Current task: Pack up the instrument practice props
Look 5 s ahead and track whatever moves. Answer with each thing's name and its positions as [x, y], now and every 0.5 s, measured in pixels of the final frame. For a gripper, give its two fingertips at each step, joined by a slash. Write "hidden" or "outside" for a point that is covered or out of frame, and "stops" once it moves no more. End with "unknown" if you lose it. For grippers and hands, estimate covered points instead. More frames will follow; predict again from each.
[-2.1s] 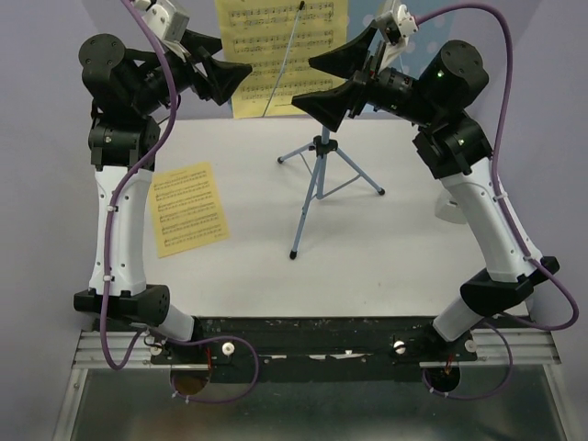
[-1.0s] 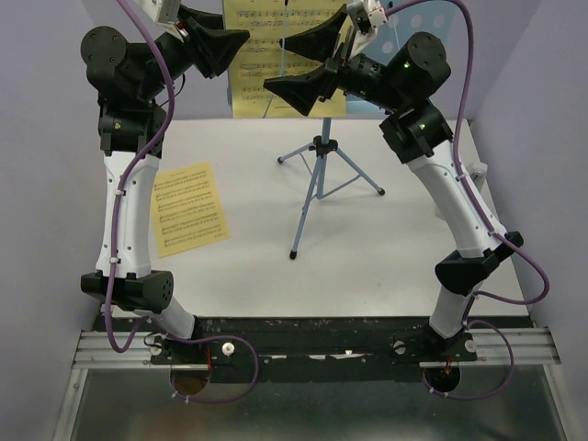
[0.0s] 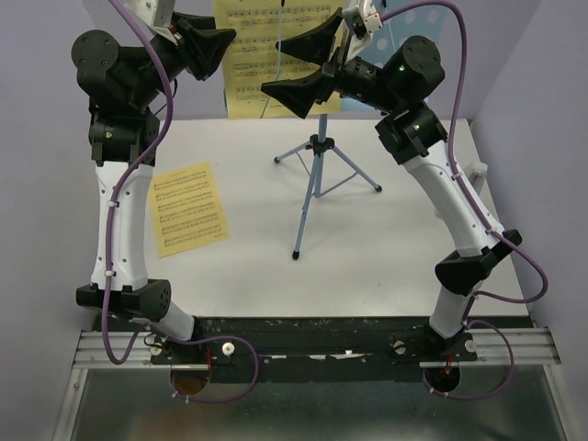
yellow sheet of music: [280, 53] [282, 53] [287, 54] [289, 55] [271, 54] [248, 53] [224, 76] [195, 115] [188, 153] [219, 178] [214, 189]
robot's left gripper: [217, 18]/[231, 27] [204, 22]/[219, 31] [209, 23]/[237, 46] [227, 29]/[252, 49] [201, 30]/[228, 45] [205, 53]/[205, 53] [149, 42]/[149, 42] [118, 85]/[118, 85] [154, 165]/[154, 165] [203, 173]/[203, 173] [192, 197]/[192, 197]
robot's right gripper: [261, 86]/[274, 47] [261, 85]/[274, 46] [261, 86]/[274, 46] [260, 88]/[272, 49] [260, 88]/[273, 49] [259, 89]/[272, 51] [262, 90]/[276, 52] [287, 102]/[310, 60] [336, 188]/[354, 142] [344, 213]/[362, 177] [348, 218]/[366, 184]

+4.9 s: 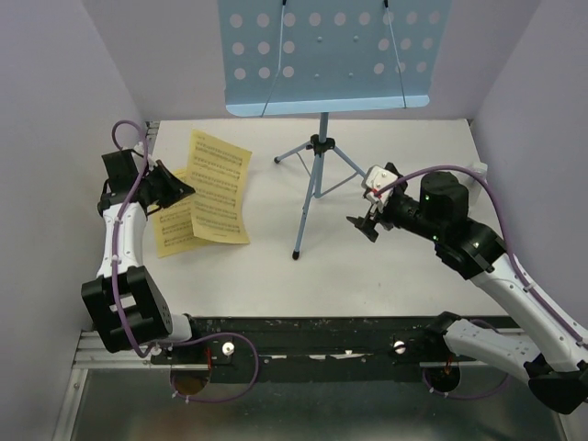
yellow sheet of music: [219, 187] [194, 197] [186, 204] [189, 209] [183, 212] [181, 214] [181, 217] stops
light blue tripod music stand: [328, 104] [328, 104] [328, 104] [328, 104] [328, 104] [328, 104] [328, 104] [328, 104] [328, 104] [331, 106] [345, 115]
robot's left gripper: [193, 189]/[193, 189] [171, 198]/[171, 198] [161, 202]/[161, 202] [162, 209]/[162, 209] [154, 207]/[154, 207] [153, 213]/[154, 213] [134, 214]/[145, 213] [203, 213]/[220, 225] [273, 189]/[283, 208] [312, 184]/[319, 202] [325, 199]/[326, 219]
robot's right gripper: [347, 216]/[365, 182] [348, 224]/[365, 191] [349, 225]/[367, 192] [349, 225]/[367, 192] [349, 225]/[366, 192] [349, 225]/[366, 192] [351, 229]/[368, 197] [354, 233]/[370, 203] [347, 178]/[362, 155] [338, 163]/[346, 144] [336, 167]/[345, 145]

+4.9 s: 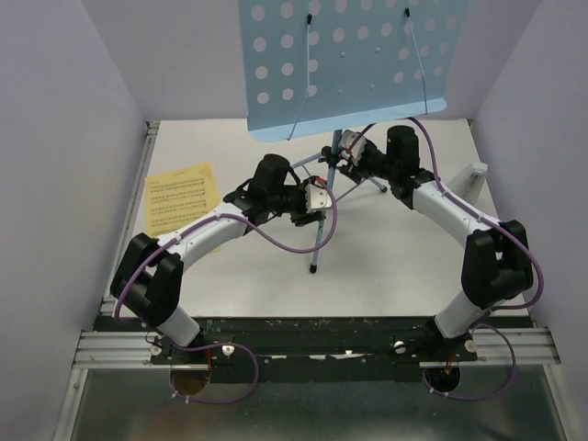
light blue tripod music stand: [345, 116] [343, 114] [344, 113] [345, 113] [346, 113] [344, 113] [329, 112] [323, 111] stops
robot's left gripper: [326, 199]/[327, 218] [294, 175]/[303, 198] [313, 147]/[319, 157] [315, 153]/[321, 164] [320, 153]/[327, 166] [320, 157]/[320, 157] [310, 155]/[310, 155] [305, 155]/[305, 153] [235, 169]/[242, 156] [257, 175]/[275, 202] [297, 144]/[299, 157]
robot's right gripper: [336, 167]/[345, 148] [340, 175]/[352, 145] [346, 179]/[360, 150] [347, 180]/[362, 151] [347, 182]/[361, 153] [344, 179]/[359, 152] [342, 180]/[359, 155] [340, 172]/[359, 149] [344, 175]/[362, 149] [348, 180]/[366, 152] [351, 190]/[368, 162]

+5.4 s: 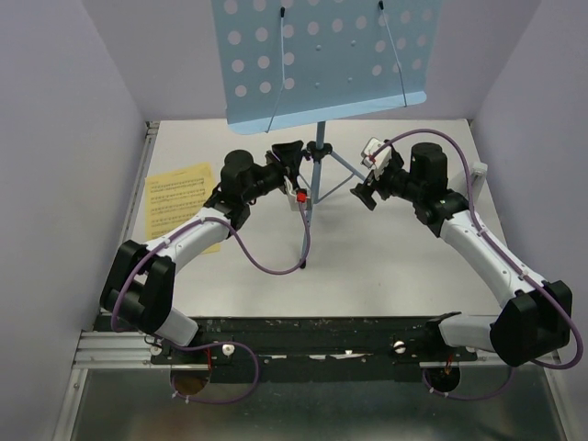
light blue tripod music stand: [323, 109] [323, 109] [323, 109] [316, 105] [311, 102] stops
robot's left gripper: [304, 144]/[304, 154] [305, 148]/[304, 162] [307, 156]/[307, 156] [295, 150]/[295, 150] [296, 145]/[296, 145] [253, 156]/[257, 135] [233, 179]/[257, 198] [278, 146]/[281, 169] [295, 135]/[294, 148] stops

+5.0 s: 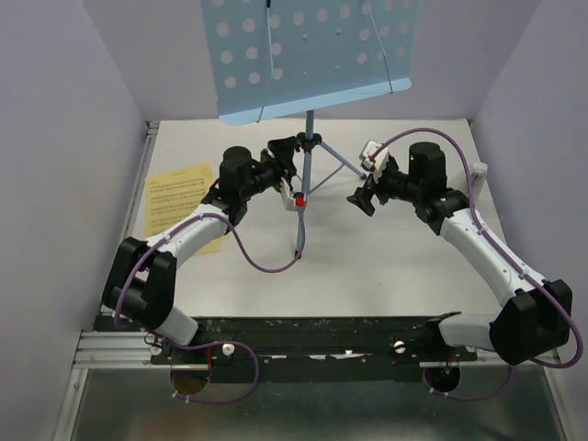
light blue tripod music stand: [311, 101] [311, 100] [305, 96] [304, 98] [305, 99] [305, 99] [305, 99] [306, 98] [306, 97] [307, 95] [304, 89]
robot's left gripper: [297, 140]/[295, 152] [299, 145]/[297, 153] [295, 143]/[295, 143] [296, 143]/[296, 143] [278, 151]/[288, 146] [255, 184]/[274, 206] [278, 141]/[280, 159] [290, 129]/[290, 140] [292, 139]/[292, 145] [290, 136]/[290, 136] [300, 151]/[300, 151]

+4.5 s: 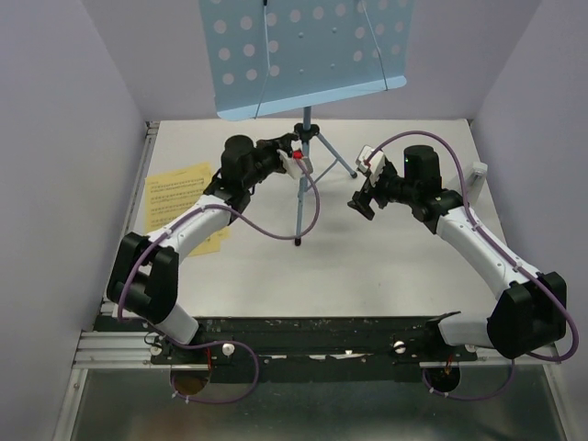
light blue tripod music stand: [307, 96] [304, 90] [302, 85] [302, 85] [303, 84] [303, 83] [304, 83] [306, 82] [307, 82] [310, 90] [312, 98]
robot's left gripper: [290, 137]/[290, 137] [300, 150]/[300, 150] [284, 170]/[291, 173] [266, 181]/[281, 193] [269, 179]/[283, 199] [271, 141]/[287, 161] [283, 128]/[293, 152] [285, 141]/[296, 162] [282, 167]/[294, 188] [295, 196]/[300, 206] [293, 217]/[299, 235]
robot's right gripper: [349, 203]/[363, 175] [349, 203]/[363, 175] [349, 202]/[363, 174] [339, 179]/[355, 151] [321, 148]/[337, 120] [308, 136]/[325, 107] [306, 147]/[320, 120] [307, 152]/[320, 126] [310, 145]/[321, 123] [312, 150]/[321, 129] [318, 160]/[327, 137]

